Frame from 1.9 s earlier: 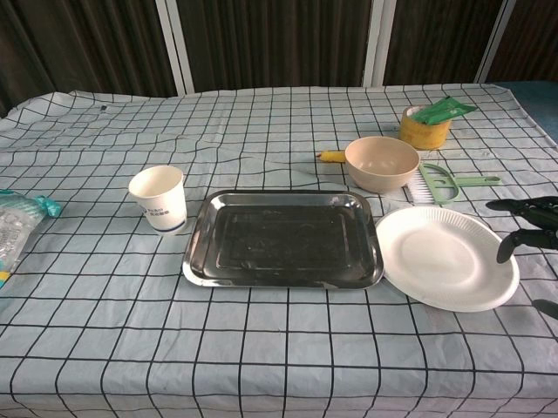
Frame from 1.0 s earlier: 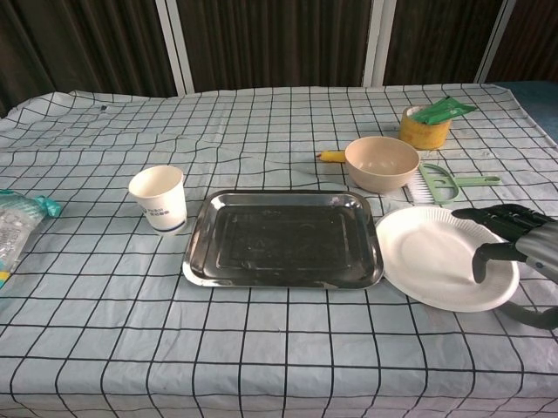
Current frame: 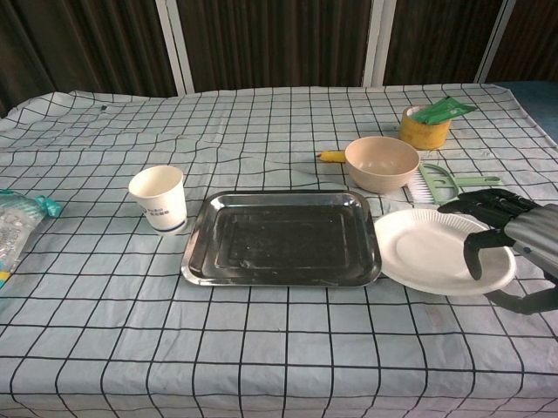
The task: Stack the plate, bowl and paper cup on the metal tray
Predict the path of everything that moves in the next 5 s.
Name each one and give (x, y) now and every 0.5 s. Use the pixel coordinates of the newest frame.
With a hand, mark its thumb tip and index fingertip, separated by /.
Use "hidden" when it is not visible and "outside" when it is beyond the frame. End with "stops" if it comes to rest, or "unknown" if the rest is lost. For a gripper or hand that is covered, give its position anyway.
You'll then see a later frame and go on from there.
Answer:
white paper plate: (443, 252) (441, 226) (424, 173) (313, 199) (272, 211) (262, 224) (256, 232) (253, 237) (250, 229) (258, 237) (250, 232)
right robot hand: (482, 291)/(477, 278) (473, 239)/(473, 231) (450, 186)/(451, 177) (334, 210)/(335, 201) (288, 234)/(288, 226) (280, 255)/(273, 246) (279, 267)/(247, 232) (284, 272)/(239, 204) (286, 264)/(234, 186) (300, 266)/(241, 187) (298, 259)/(243, 183)

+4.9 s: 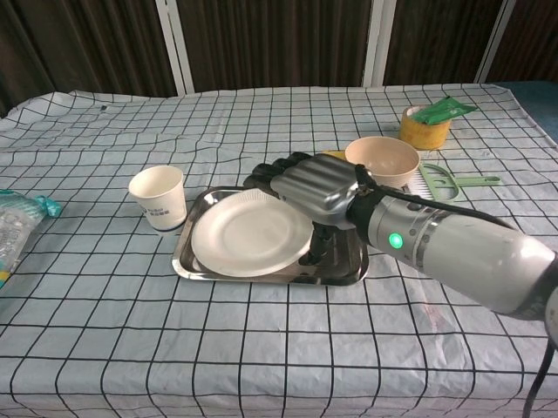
white paper plate: (253, 233) (244, 229) (244, 229) (244, 229) (265, 232) (264, 237) stops
beige bowl: (382, 164) (382, 164) (382, 164) (382, 164) (382, 164) (382, 164) (382, 164) (382, 164) (380, 163) (377, 165) (361, 136)
right robot hand: (300, 261)/(245, 185) (292, 254)/(238, 178) (313, 253)/(250, 189) (296, 240)/(264, 231) (312, 250)/(281, 248) (313, 239)/(278, 234) (366, 184)/(328, 132) (412, 183)/(384, 143) (415, 180)/(401, 161) (399, 166)/(393, 159) (387, 129)/(380, 121)

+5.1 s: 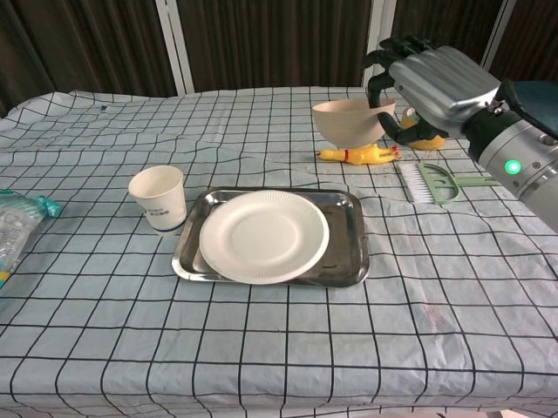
beige bowl: (353, 121) (276, 183) (257, 210) (262, 218) stops
white paper cup: (160, 199) (160, 199) (160, 199) (160, 199) (160, 199) (160, 199) (160, 199) (160, 199) (160, 199) (163, 197) (168, 184)
right robot hand: (381, 116)/(374, 107) (307, 180)/(299, 172) (290, 211)/(282, 205) (304, 233)/(275, 195) (332, 226)/(289, 160) outside outside outside outside outside outside
left robot hand: outside outside outside outside outside outside (54, 178)/(76, 137) (116, 201)/(136, 166) (140, 204)/(154, 178) (152, 208)/(160, 192) (152, 197)/(154, 189)

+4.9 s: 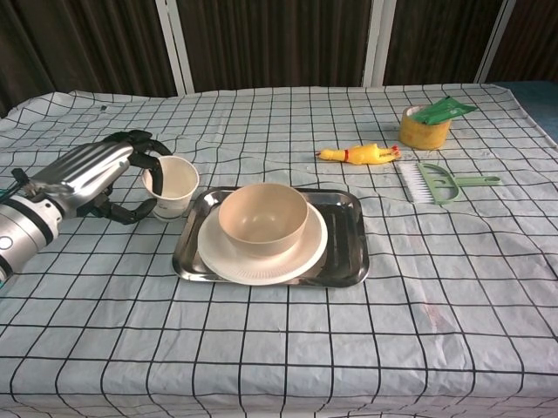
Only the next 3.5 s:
white paper cup: (171, 187) (159, 169) (172, 136) (218, 153) (245, 174) (254, 194) (262, 209) (262, 209)
left robot hand: (155, 201)/(157, 194) (140, 179)/(143, 170) (145, 139)/(146, 126) (195, 156)/(195, 143) (224, 179)/(226, 167) (229, 197)/(240, 173) (213, 206)/(231, 163) (134, 187)/(148, 98)

